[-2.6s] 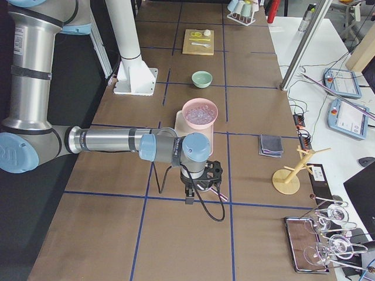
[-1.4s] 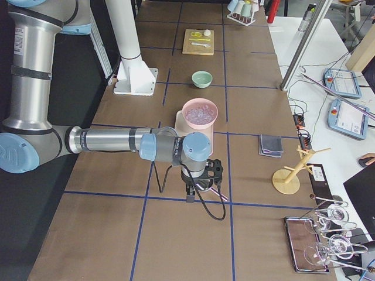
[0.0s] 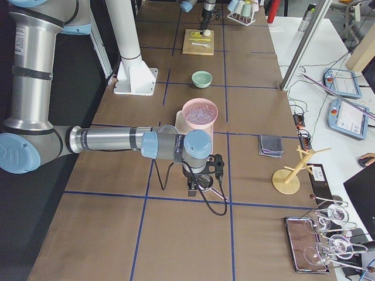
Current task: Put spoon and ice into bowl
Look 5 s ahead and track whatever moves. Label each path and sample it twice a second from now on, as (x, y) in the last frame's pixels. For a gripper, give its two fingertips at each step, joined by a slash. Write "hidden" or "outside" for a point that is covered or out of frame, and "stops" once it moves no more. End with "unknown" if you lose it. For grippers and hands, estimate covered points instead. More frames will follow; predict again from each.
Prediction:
white plastic spoon: (201, 44) (201, 44) (201, 44) (201, 44) (201, 44) (201, 44) (201, 46) (198, 57) (196, 66) (197, 71) (197, 76)
robot's left gripper: (203, 31)/(199, 36) (204, 39)/(200, 44) (203, 42)/(199, 47) (202, 43)/(199, 48) (201, 45)/(199, 48) (200, 46)/(200, 47) (201, 47)/(200, 48) (197, 58)/(197, 59) (195, 69)/(195, 70) (196, 73)/(196, 74) (198, 73)/(197, 76)

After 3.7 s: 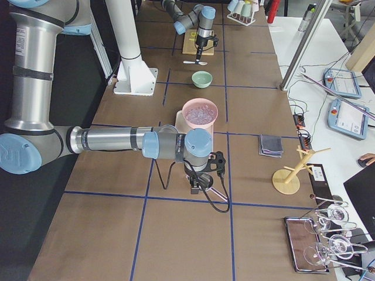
white plastic spoon: (196, 63) (196, 68) (197, 73) (197, 77) (197, 77) hidden hidden hidden hidden hidden hidden
clear ice cube: (199, 116) (199, 116) (199, 116) (199, 116) hidden hidden hidden (199, 116) (199, 116) (199, 116) (198, 108)
robot's left gripper: (195, 64)/(195, 65) (195, 71)/(195, 72) (197, 74)/(197, 75) (199, 71)/(198, 75) (200, 58)/(199, 62) (201, 41)/(200, 44) (200, 27)/(197, 30) stops
robot's right gripper: (192, 168)/(193, 189) (192, 168)/(193, 189) (192, 168)/(193, 189) (192, 168)/(193, 188) (198, 146)/(198, 165) (202, 116)/(200, 132) (202, 104)/(200, 117) (203, 103)/(200, 114) (201, 106)/(199, 117) (201, 110)/(199, 118) (200, 111)/(200, 114)

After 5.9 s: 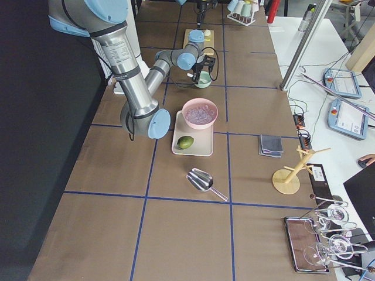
robot's left gripper: (200, 25)/(197, 29) (200, 25)/(197, 29) (200, 25)/(197, 29) (200, 25)/(197, 29) (200, 24)/(197, 28) (205, 14)/(201, 18) outside/(205, 3) outside outside/(203, 0) outside outside
robot's right gripper: (197, 81)/(197, 84) (202, 75)/(201, 78) (202, 75)/(201, 78) (204, 71)/(200, 80) (210, 75)/(205, 87) (209, 102)/(205, 117) (198, 141)/(199, 158) (186, 170)/(189, 189) (184, 176)/(186, 196) (185, 172)/(187, 192) (186, 175)/(188, 195)

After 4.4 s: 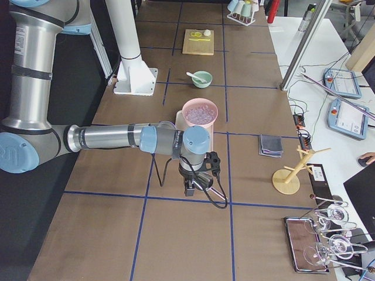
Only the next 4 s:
robot's right gripper: (184, 172)/(187, 192) (186, 175)/(188, 195) (184, 174)/(186, 194) (183, 175)/(184, 196) (184, 178)/(182, 199) stops

